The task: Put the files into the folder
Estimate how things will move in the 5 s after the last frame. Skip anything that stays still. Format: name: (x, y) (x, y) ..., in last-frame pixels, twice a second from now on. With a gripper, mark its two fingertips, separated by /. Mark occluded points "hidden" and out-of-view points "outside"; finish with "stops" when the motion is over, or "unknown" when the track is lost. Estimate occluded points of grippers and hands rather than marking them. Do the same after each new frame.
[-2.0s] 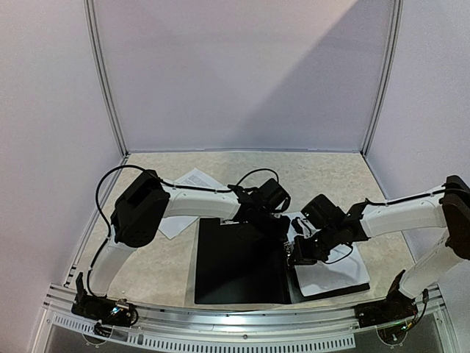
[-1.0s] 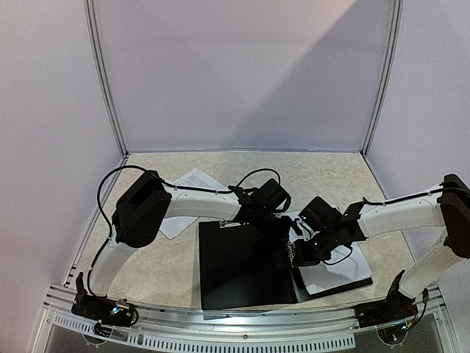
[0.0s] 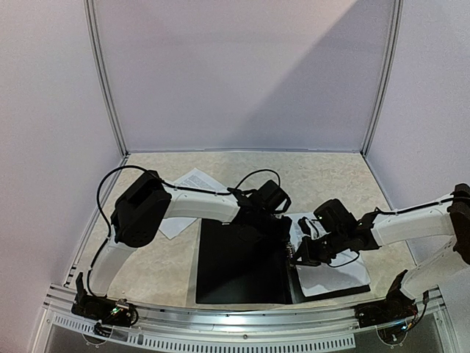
robot's right gripper: (292, 263)/(292, 263) (294, 265)/(295, 265) (293, 265)/(293, 265) (300, 264)/(300, 264) (299, 264)/(300, 264) (307, 259)/(308, 259) (310, 262)/(310, 262) (300, 267)/(300, 267) (295, 268)/(295, 268) (296, 270)/(296, 270) (296, 275)/(299, 276)

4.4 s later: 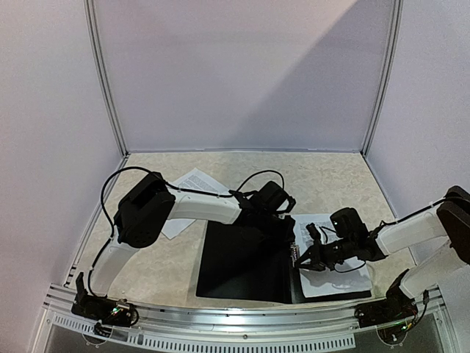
white printed sheet: (332, 254) (332, 254) (332, 254) (331, 254) (331, 254) (329, 250) (327, 245) stops
robot's left gripper: (292, 240)/(292, 240) (292, 240)/(292, 240) (285, 234)/(293, 236) (228, 211)/(240, 214) (190, 238)/(204, 243) (169, 210)/(192, 215) (166, 202)/(189, 208) (195, 194)/(219, 201) (216, 197)/(235, 203) (244, 216)/(260, 218) (263, 228)/(275, 229)
robot's right gripper: (296, 267)/(296, 267) (296, 276)/(298, 277) (295, 256)/(301, 258) (300, 251)/(309, 251) (290, 250)/(303, 246) (287, 259)/(296, 254) (287, 253)/(291, 245) (280, 243)/(286, 228) (306, 235)/(319, 227) (300, 252)/(311, 252) (287, 240)/(295, 242)

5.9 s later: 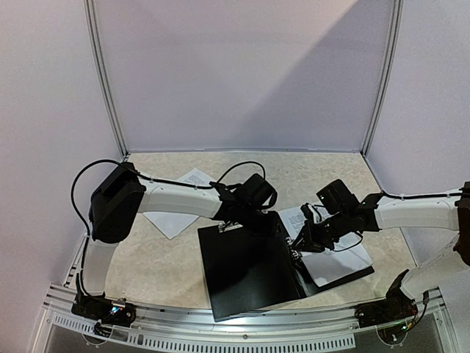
robot's left gripper: (271, 233)/(282, 233) (272, 236)/(282, 236) (274, 236)/(284, 236) (278, 237)/(288, 237) (280, 240)/(289, 240) (283, 239)/(290, 239) (285, 239)/(290, 239) (286, 239)/(290, 239) stops

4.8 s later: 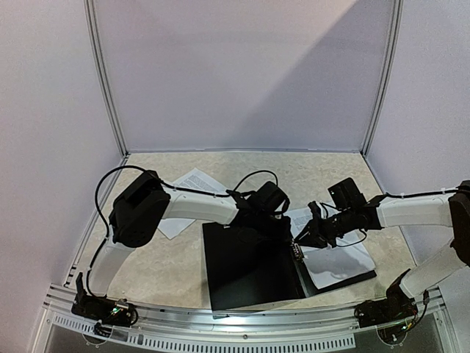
robot's right gripper: (296, 241)/(298, 243) (295, 242)/(297, 244) (294, 245)/(296, 247) (295, 248)/(295, 249) (300, 256)/(300, 256) (299, 260)/(300, 260) (302, 262)/(302, 262) (300, 262)/(300, 262) (300, 261)/(300, 261) (298, 249)/(302, 251) (300, 243)/(306, 246)

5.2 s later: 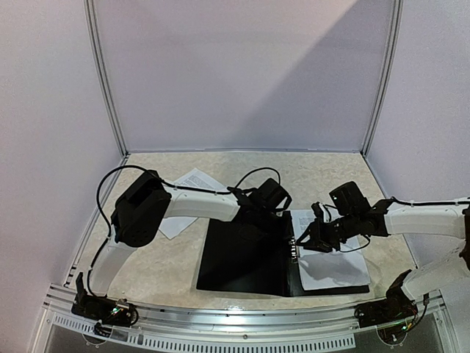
robot's right gripper: (297, 243)/(304, 246) (292, 242)/(298, 245) (288, 239)/(295, 243) (287, 238)/(292, 242) (288, 241)/(290, 243) (289, 247)/(291, 248) (288, 248)/(289, 249) (286, 250)/(288, 251) (291, 258)/(291, 258) (293, 265)/(293, 266) (297, 268)/(297, 268)

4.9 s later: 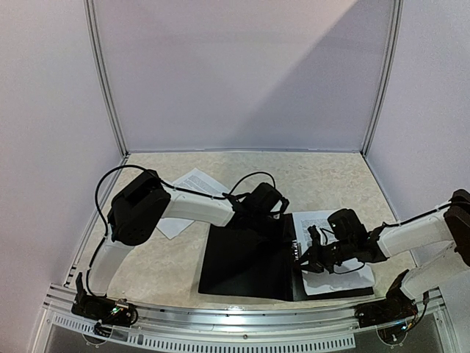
black folder: (283, 256) (284, 257) (283, 257) (281, 257) (280, 257) (280, 257) (280, 257) (279, 257) (276, 254) (268, 244) (268, 244)
white printed sheet: (333, 252) (333, 251) (332, 256) (330, 258) (329, 258) (329, 258) (329, 258) (329, 258) (323, 249) (307, 221) (307, 221)
robot's left gripper: (291, 238)/(291, 238) (292, 239)/(292, 239) (291, 239)/(291, 239) (289, 238)/(289, 238) (289, 238)/(289, 238) (285, 235)/(291, 235) (239, 202)/(255, 204) (191, 247)/(207, 251) (196, 259)/(219, 261) (177, 260)/(204, 269) (195, 190)/(217, 204)
robot's right gripper: (295, 267)/(295, 268) (299, 270)/(299, 270) (294, 272)/(294, 272) (289, 272)/(289, 272) (289, 274)/(291, 275) (293, 271)/(299, 274) (316, 245)/(333, 251) (344, 249)/(368, 256) (325, 226)/(347, 233) (297, 174)/(318, 181) (313, 178)/(331, 185)

